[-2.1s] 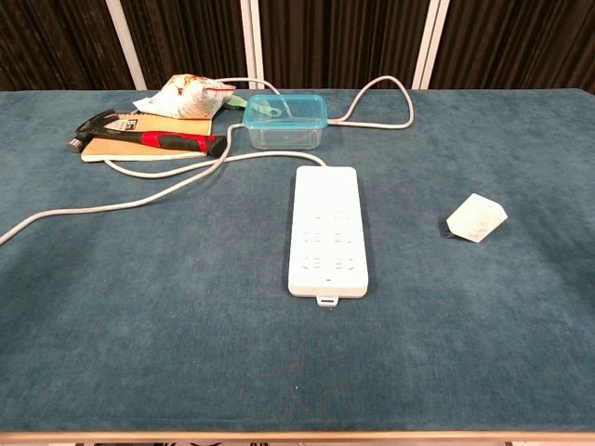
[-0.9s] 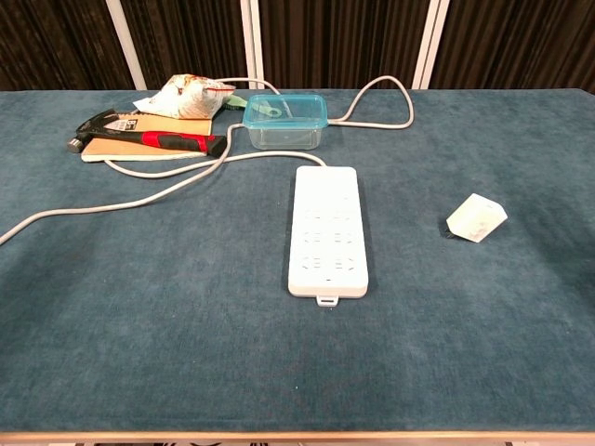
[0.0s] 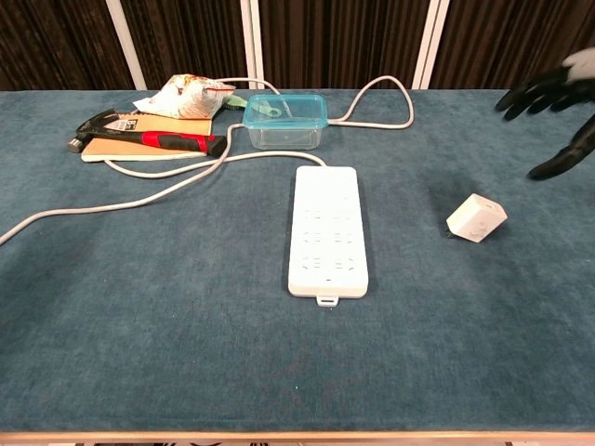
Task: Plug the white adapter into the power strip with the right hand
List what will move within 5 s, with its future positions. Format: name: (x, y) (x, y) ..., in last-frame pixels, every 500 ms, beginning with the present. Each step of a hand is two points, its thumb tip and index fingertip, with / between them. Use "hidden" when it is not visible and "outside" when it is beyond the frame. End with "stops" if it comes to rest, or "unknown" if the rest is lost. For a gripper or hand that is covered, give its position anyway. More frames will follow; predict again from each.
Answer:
white power adapter: (476, 218) (476, 218) (476, 218) (475, 218) (475, 219) (473, 218) (470, 196) (444, 173) (404, 168) (374, 171) (351, 179)
right robot hand: (531, 176)/(497, 109) (472, 217)/(455, 166) (475, 224)/(463, 183) (481, 226)/(472, 195) (480, 224)/(474, 196) (474, 221)/(473, 195) (471, 199)/(469, 172) (448, 176)/(439, 148) (406, 170)/(398, 143) (371, 173)/(369, 147) (345, 181)/(345, 156)

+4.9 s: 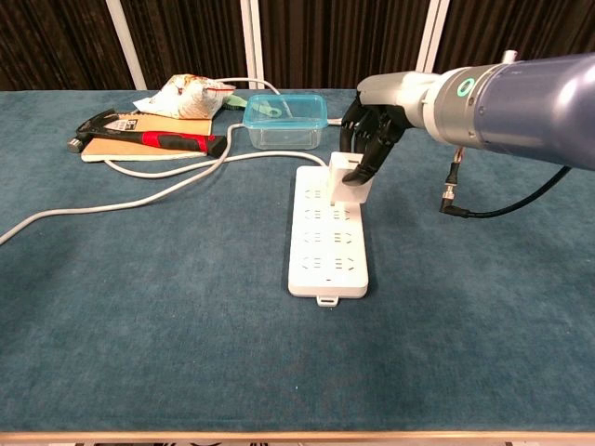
white power adapter: (351, 178) (351, 181) (356, 189) (354, 193) (354, 194) stops
right robot hand: (345, 180)/(345, 155) (345, 184)/(346, 160) (352, 191)/(352, 168) (350, 195)/(350, 171) (349, 196)/(349, 172) (345, 198)/(345, 174) (341, 199)/(340, 174) (345, 200)/(344, 175) (342, 201)/(340, 175) (343, 203)/(342, 176) (344, 206)/(341, 177)

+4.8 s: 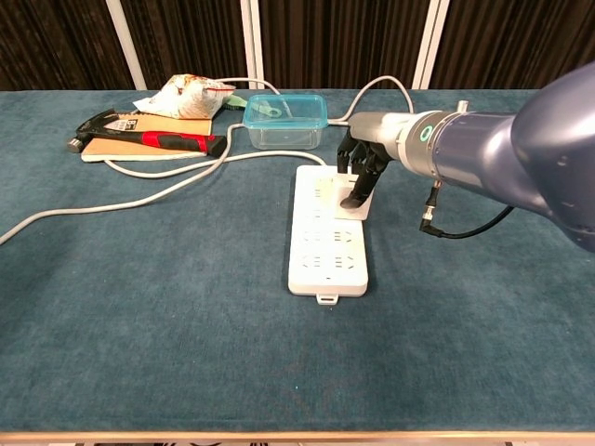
right robot hand: (343, 204)/(342, 177) (346, 208)/(339, 179) (358, 215)/(341, 168) (388, 172)/(369, 132) (389, 112)/(381, 96) (373, 48)/(371, 43) (360, 49)/(357, 45) (337, 102)/(333, 96) (317, 138)/(312, 131) (304, 154)/(300, 148) (298, 163)/(295, 156)

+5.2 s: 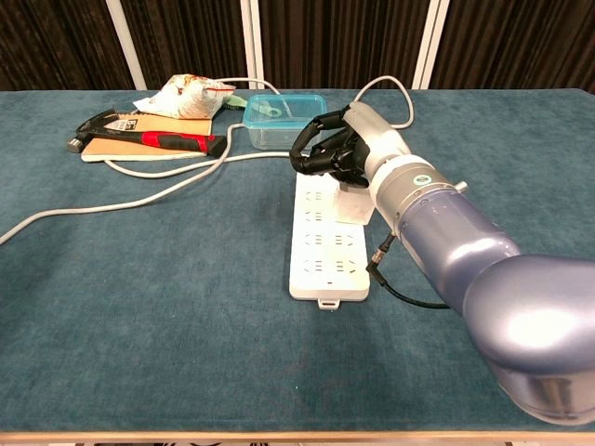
right robot hand: (297, 165)/(294, 159) (297, 168)/(293, 162) (291, 171)/(287, 164) (285, 175)/(281, 168) (290, 174)/(285, 167) (291, 176)/(286, 169) (290, 166)/(285, 161) (317, 59)/(311, 50) (469, 46)/(487, 13) outside outside

